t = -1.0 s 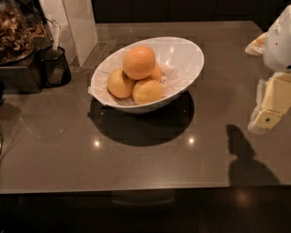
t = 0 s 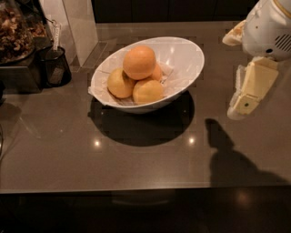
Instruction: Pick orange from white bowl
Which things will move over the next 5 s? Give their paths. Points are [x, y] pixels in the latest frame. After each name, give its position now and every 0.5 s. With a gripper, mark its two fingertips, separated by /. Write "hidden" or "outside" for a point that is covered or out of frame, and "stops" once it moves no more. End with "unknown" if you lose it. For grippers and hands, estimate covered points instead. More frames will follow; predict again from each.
robot gripper: [234, 116]/[226, 41] [200, 92]/[190, 18] [190, 88]/[179, 13] [187, 89]/[176, 16] [175, 86]/[165, 16] [163, 84]/[154, 16] [154, 77]/[145, 14] [147, 72]/[141, 27] [146, 74]/[140, 23] [145, 77]/[138, 29] [143, 80]/[136, 34]

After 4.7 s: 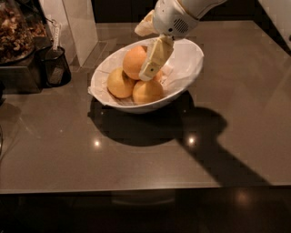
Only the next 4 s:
large orange: [139, 63] [139, 63] [139, 63] [139, 63] [139, 63] [139, 63] [145, 58] [154, 50] [164, 43]
robot gripper: [144, 78]/[137, 31] [143, 81]/[136, 36] [141, 83]/[135, 40] [140, 86]/[134, 45] [137, 84]/[135, 48] [136, 81]/[136, 49] [142, 76]/[143, 43] [150, 70]/[152, 33] [159, 64]/[162, 24]

